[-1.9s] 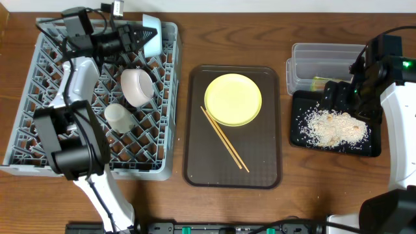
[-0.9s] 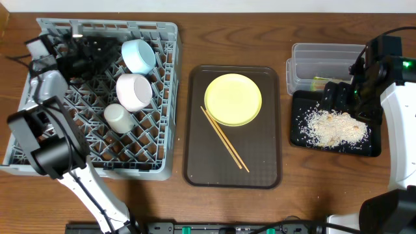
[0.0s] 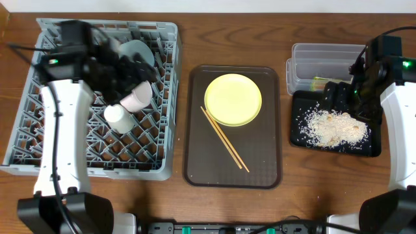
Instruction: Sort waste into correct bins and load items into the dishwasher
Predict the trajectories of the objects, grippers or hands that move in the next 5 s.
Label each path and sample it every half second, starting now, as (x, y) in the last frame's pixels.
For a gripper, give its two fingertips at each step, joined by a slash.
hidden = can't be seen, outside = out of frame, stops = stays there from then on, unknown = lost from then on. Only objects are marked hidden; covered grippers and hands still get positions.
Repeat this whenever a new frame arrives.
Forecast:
wooden chopstick: (221, 138) (221, 138) (221, 138) (219, 139) (213, 142) (208, 141) (198, 132) (178, 116) (159, 102) (165, 109) (166, 109)
left gripper: (155, 70)/(138, 91) (199, 107)/(177, 122) (226, 130)/(201, 140) (225, 136)/(204, 144) (217, 140)/(206, 144) (211, 140)/(206, 142) (200, 132)/(195, 133) (180, 116)/(175, 117) (162, 102)/(157, 102) (185, 110)/(176, 110) (220, 122)/(205, 124)

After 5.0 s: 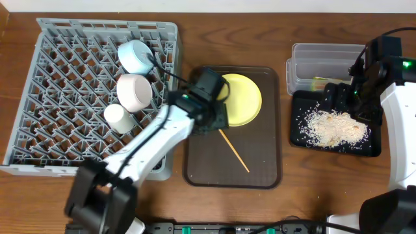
wooden chopstick: (228, 141) (225, 143) (218, 145) (204, 123) (178, 105) (161, 107) (160, 117) stops
yellow plate: (233, 99) (233, 99) (237, 98) (242, 97) (242, 97) (242, 97) (242, 97) (242, 97) (242, 97) (239, 94) (225, 93)
left gripper: (219, 121)/(204, 122) (227, 137)/(213, 139) (220, 140)/(214, 142) (206, 120)/(201, 121) (181, 103)/(176, 102) (168, 98)/(159, 96) (190, 87)/(173, 84) (233, 87)/(215, 79) (262, 114)/(247, 101) (256, 120)/(245, 109) (247, 113)/(241, 108)
right gripper: (324, 107)/(341, 110) (324, 107)/(341, 110) (324, 107)/(341, 110) (324, 107)/(341, 110) (324, 107)/(341, 110) (324, 107)/(341, 110) (324, 107)/(341, 110) (329, 108)/(346, 111) (338, 108)/(354, 112) stops

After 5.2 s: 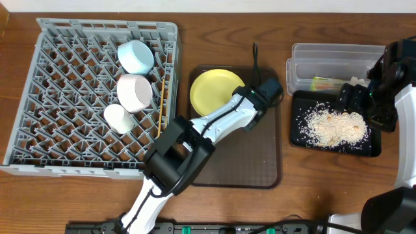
yellow plate: (218, 94) (210, 81) (198, 73) (178, 73) (171, 75) (168, 78) stops
left gripper: (243, 110)/(240, 107) (235, 100)/(231, 96) (220, 90)/(216, 86) (195, 80)/(190, 77) (177, 68)/(174, 71) (162, 56)/(160, 66) (153, 69)/(145, 78) (148, 100)/(130, 102) (148, 142)/(130, 146) (149, 150)/(131, 153) (150, 153)/(132, 156)
right gripper: (339, 108)/(356, 112) (339, 108)/(356, 112) (339, 108)/(356, 112) (339, 108)/(356, 112) (338, 107)/(354, 111) (336, 106)/(352, 110) (326, 108)/(342, 112) (310, 113)/(327, 115) (311, 145)/(328, 148) (312, 169)/(328, 172) (314, 143)/(345, 147)

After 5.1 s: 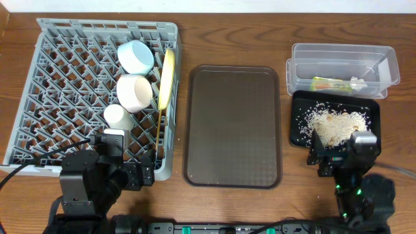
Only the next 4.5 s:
left gripper: (150, 153)/(132, 156) (150, 153)/(132, 156) (150, 153)/(132, 156) (150, 153)/(131, 155) (152, 148)/(124, 149) (156, 137)/(119, 134) (155, 134)/(117, 131) stops
right gripper: (314, 132)/(351, 135) (306, 133)/(345, 131) stops

